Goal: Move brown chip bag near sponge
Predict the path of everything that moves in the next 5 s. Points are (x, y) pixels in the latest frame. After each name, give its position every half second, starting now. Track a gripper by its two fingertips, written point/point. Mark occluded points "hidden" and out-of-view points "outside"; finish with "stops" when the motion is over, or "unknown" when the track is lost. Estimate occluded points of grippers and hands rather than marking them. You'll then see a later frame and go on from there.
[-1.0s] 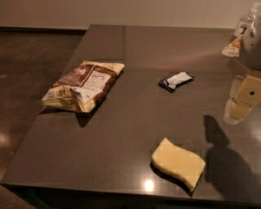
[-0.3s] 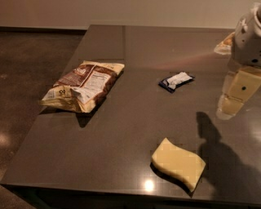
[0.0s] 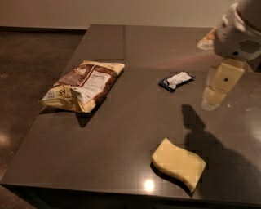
brown chip bag: (83, 86) (83, 86) (83, 86) (83, 86) (83, 86) (83, 86) (83, 86) (83, 86) (83, 86) (84, 85) (88, 81)
robot gripper: (208, 108)/(199, 46) (179, 99)/(166, 43) (156, 94)/(140, 42) (136, 90)/(116, 42) (125, 91)/(100, 48) (118, 90)/(90, 52) (113, 91)/(84, 56) (109, 92)/(79, 59) (107, 93)/(76, 61) (105, 92)/(79, 66) (105, 86)/(87, 67)

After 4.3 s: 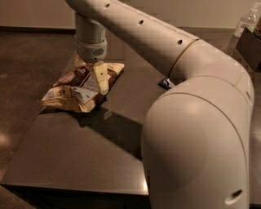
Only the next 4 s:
brown chip bag: (83, 86) (87, 83) (91, 79) (97, 74) (114, 71) (130, 82) (145, 96) (149, 107) (149, 120)
robot gripper: (104, 93)/(76, 66) (105, 88)/(84, 67) (105, 82)/(92, 68) (110, 76)/(103, 67) (129, 71)/(122, 64) (147, 81)/(138, 72) (159, 93)/(150, 84) (162, 102)/(150, 88) (161, 109)/(144, 87)

